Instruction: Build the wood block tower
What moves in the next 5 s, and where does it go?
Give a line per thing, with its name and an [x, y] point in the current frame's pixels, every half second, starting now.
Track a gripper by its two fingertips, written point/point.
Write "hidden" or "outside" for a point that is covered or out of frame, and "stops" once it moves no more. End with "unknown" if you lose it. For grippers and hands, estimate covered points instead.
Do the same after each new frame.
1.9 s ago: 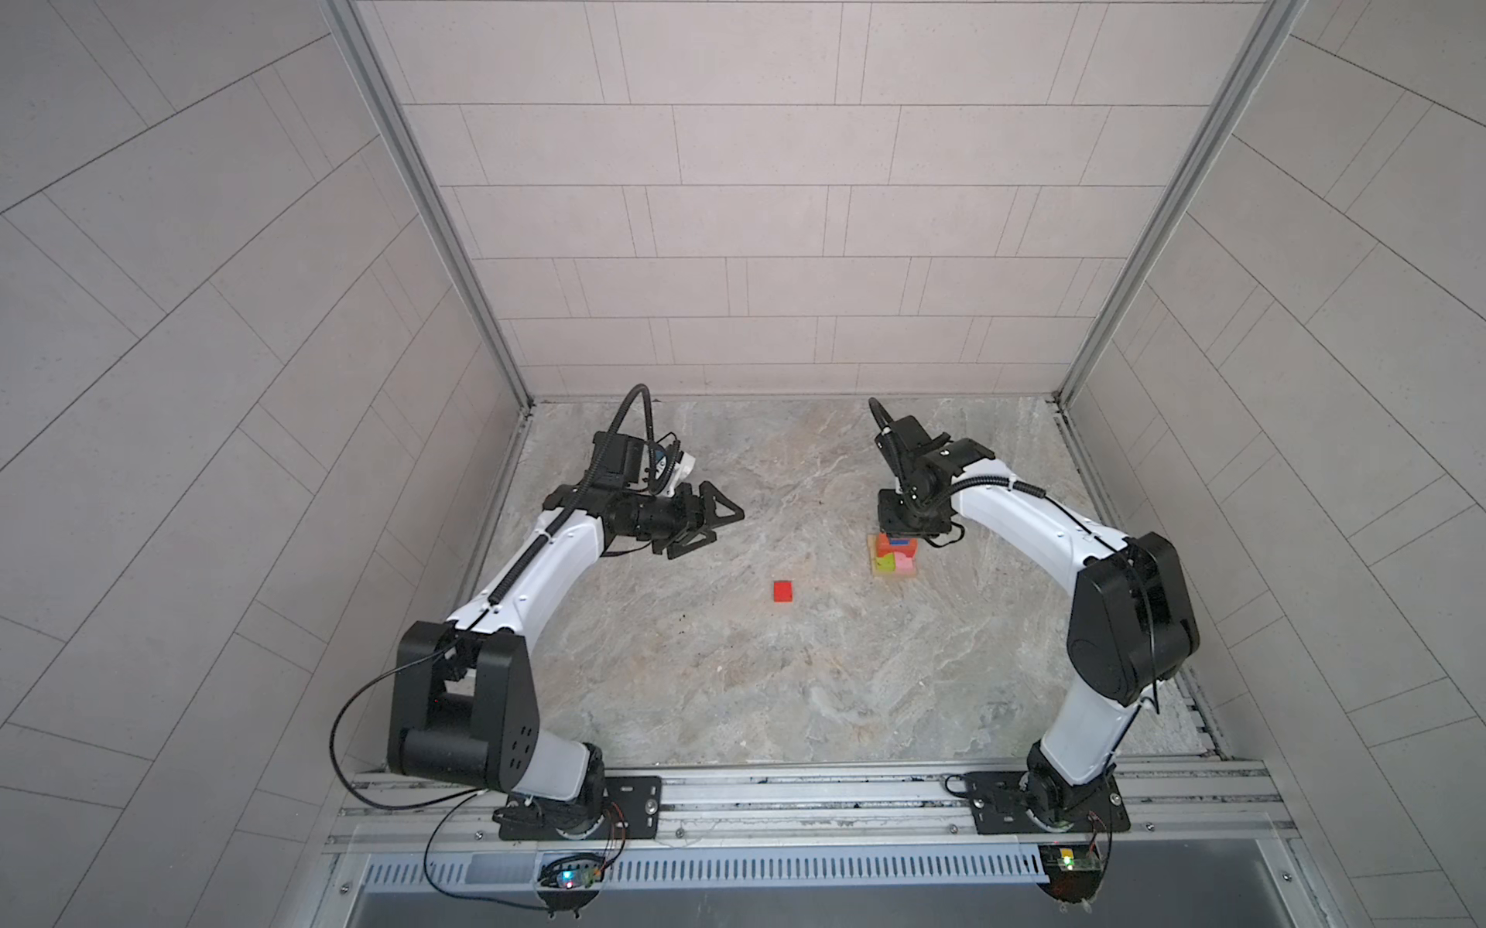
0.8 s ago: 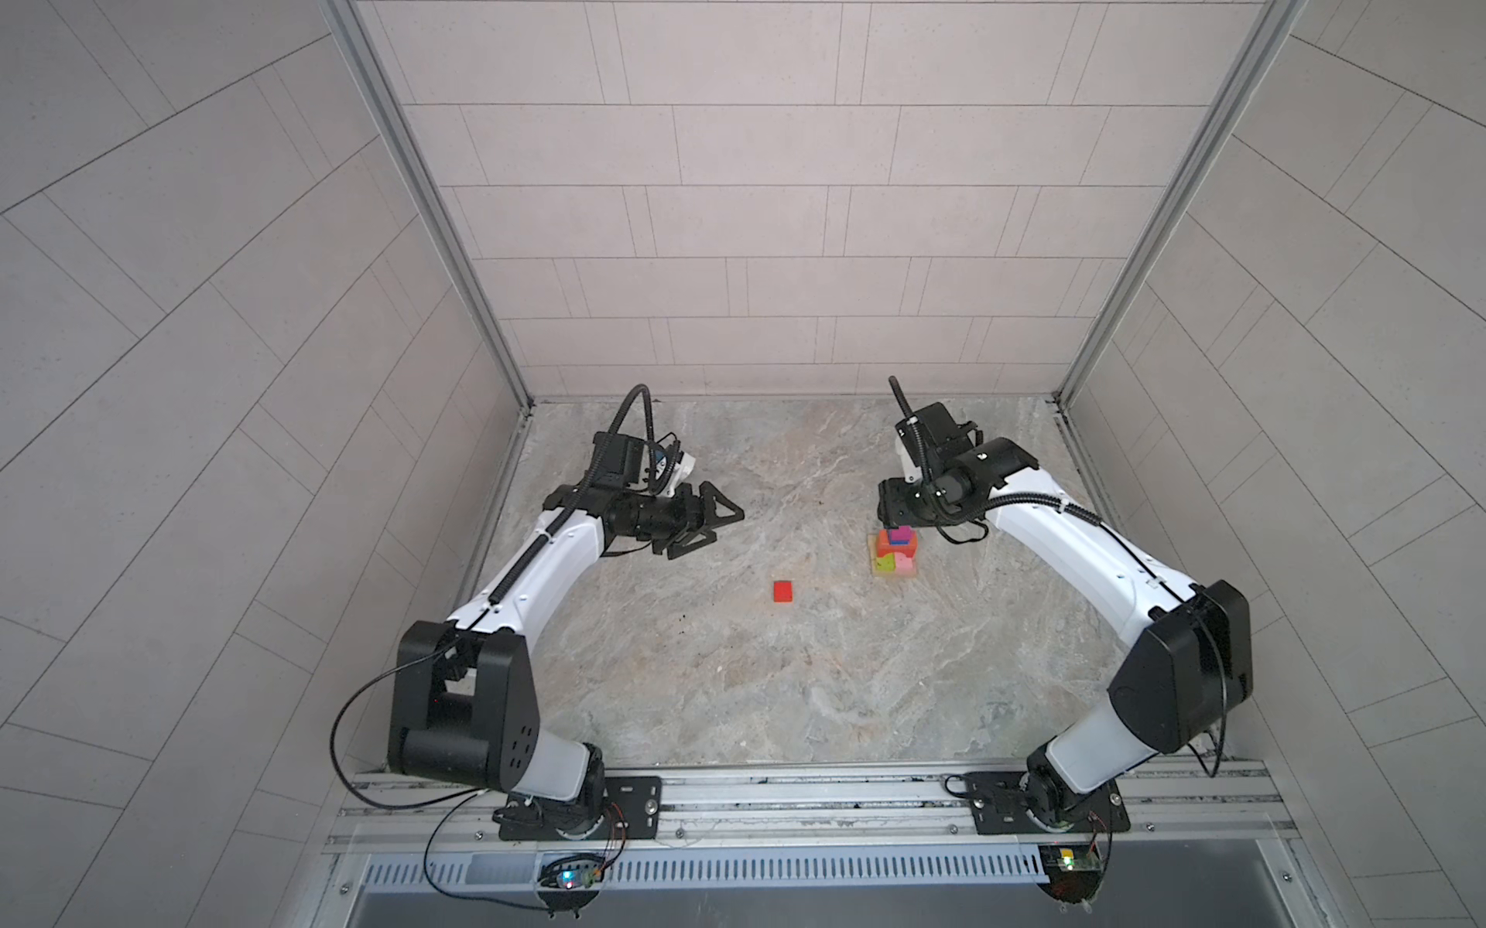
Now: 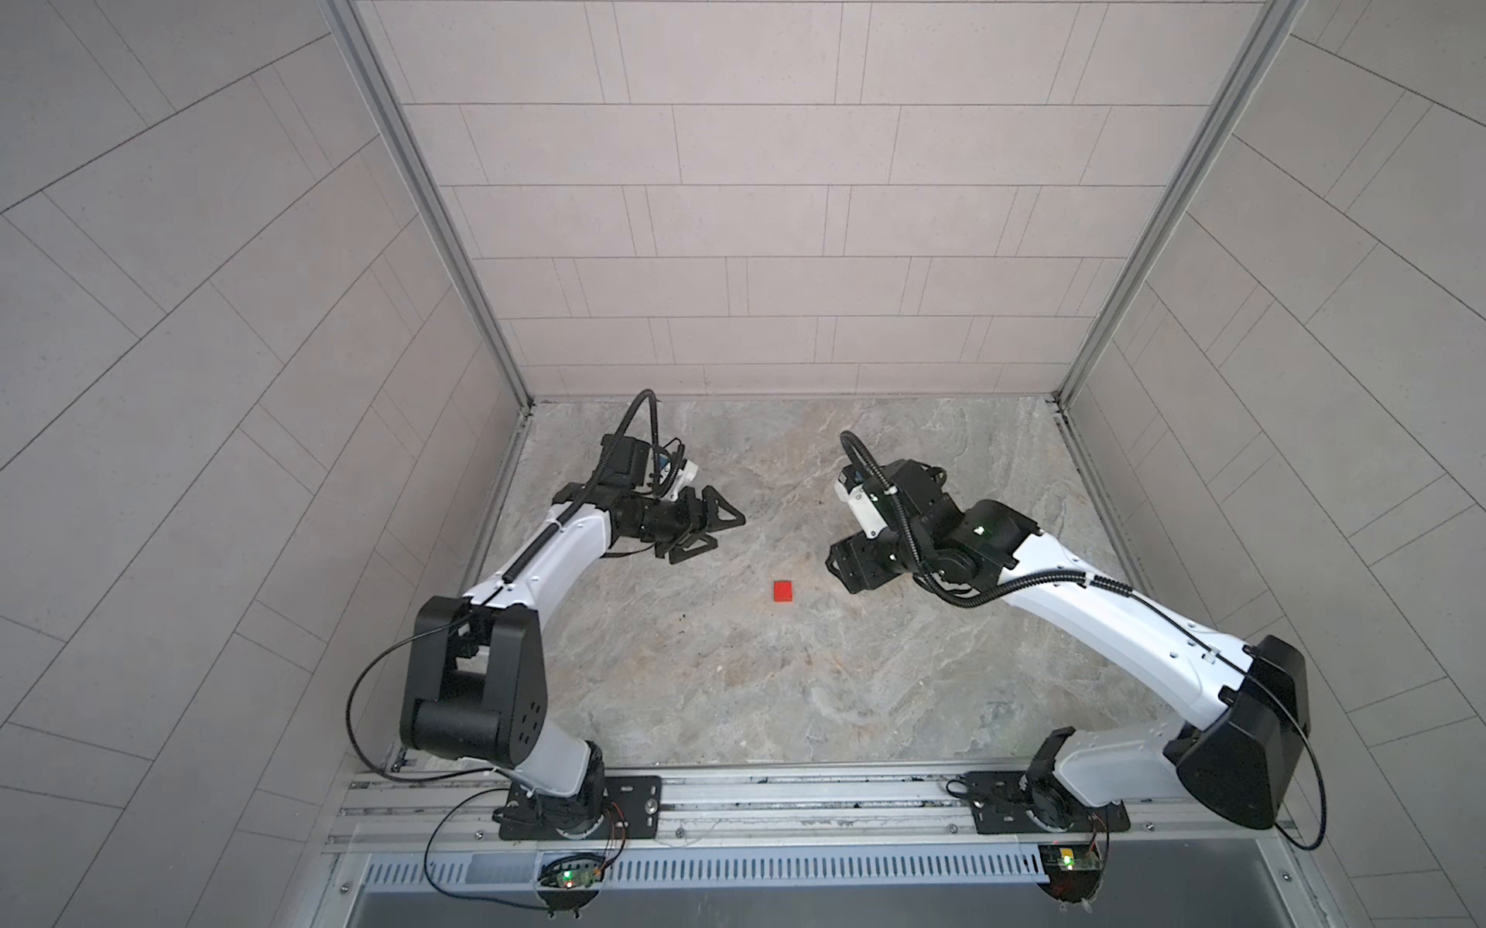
left gripper: [720, 543]/[748, 520] [710, 536]/[738, 513] [699, 531]/[727, 508] [693, 530]/[720, 506] stops
right gripper: [836, 566]/[864, 552] [813, 587]/[838, 571] [783, 592]/[808, 575] [777, 595]/[803, 579] [772, 598]/[797, 582] [776, 592]/[799, 575] stops

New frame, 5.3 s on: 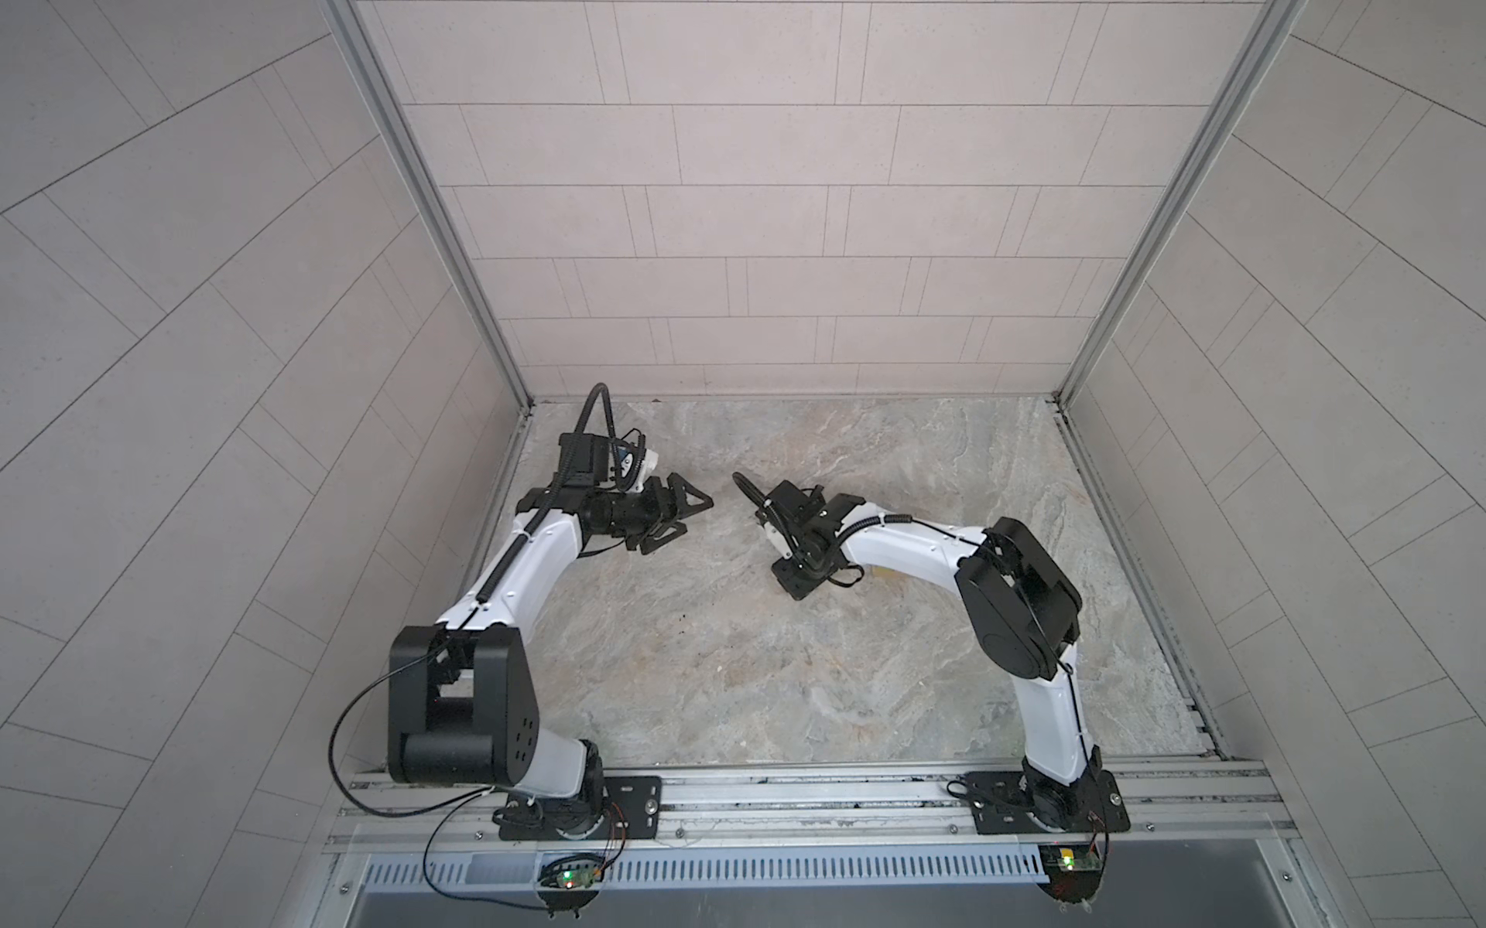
right gripper: [783, 587]/[801, 575] [783, 586]/[801, 574] [783, 585]/[801, 573] [786, 585]/[804, 573] [787, 585]/[806, 573] [787, 584]/[806, 572] [807, 557]/[827, 548] [842, 525]/[863, 519] [874, 517]/[895, 513] [890, 520]/[911, 518] [892, 522]/[913, 522]

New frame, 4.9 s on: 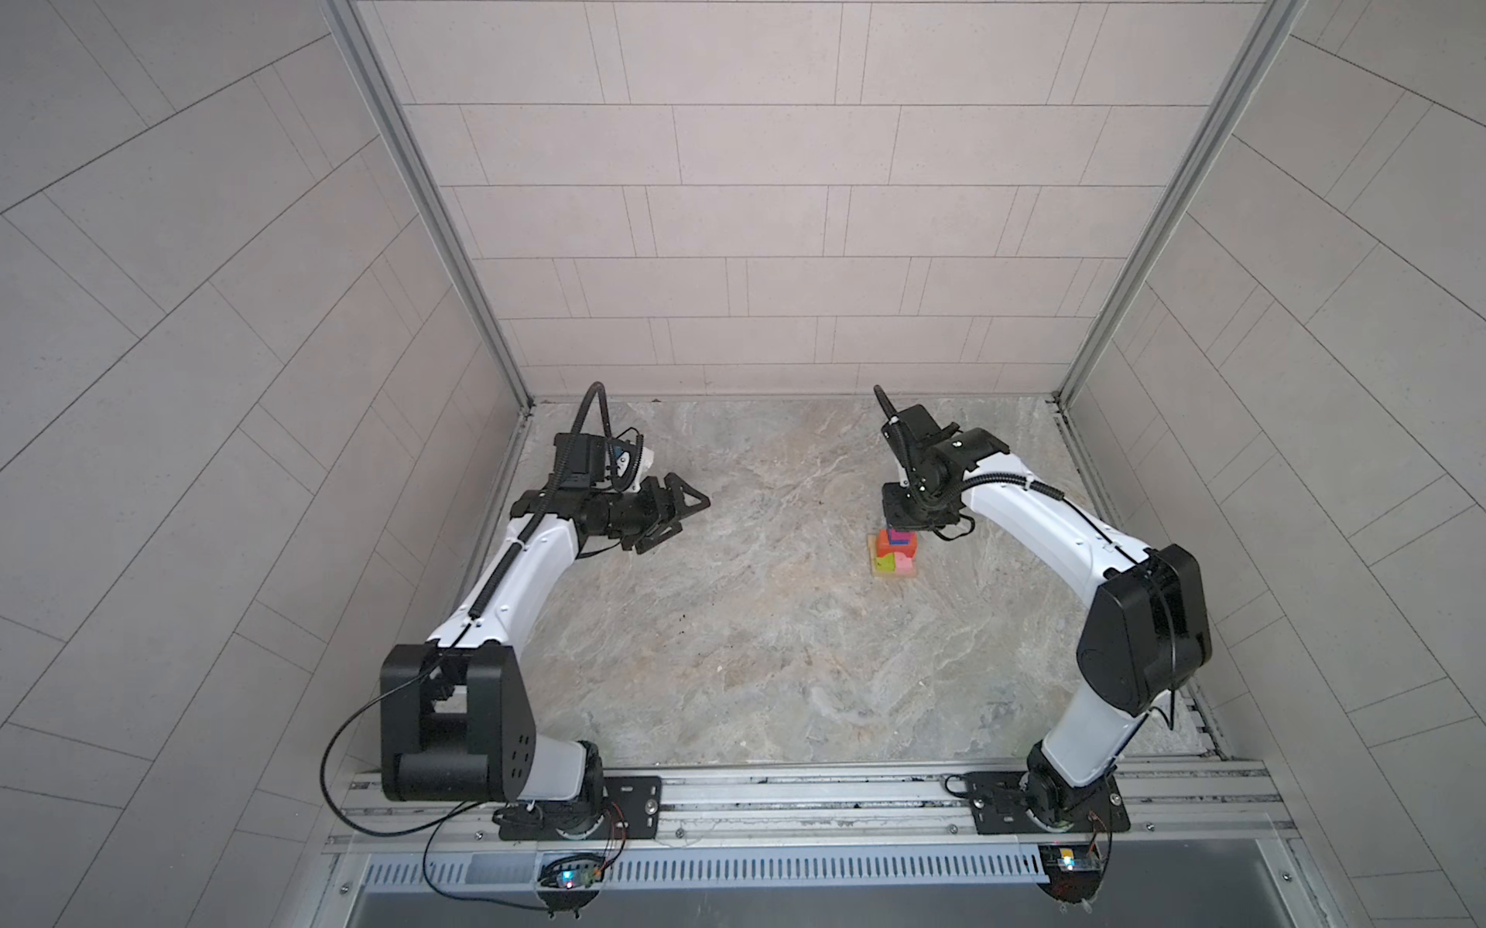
left gripper: [683, 529]/[710, 503] [683, 529]/[710, 503] [683, 529]/[710, 503] [683, 529]/[710, 503] [683, 529]/[710, 503] [683, 529]/[710, 503] [683, 529]/[710, 503] [683, 529]/[710, 503] [683, 529]/[710, 503] [673, 521]/[675, 501] [660, 511]/[630, 499]
right gripper: [892, 522]/[913, 522] [892, 522]/[913, 522] [890, 523]/[913, 523] [889, 524]/[913, 524] [889, 524]/[913, 524] [889, 526]/[913, 526] [889, 527]/[913, 527] [889, 529]/[913, 529] [886, 523]/[916, 523] [910, 519]/[951, 519] [943, 516]/[993, 516]

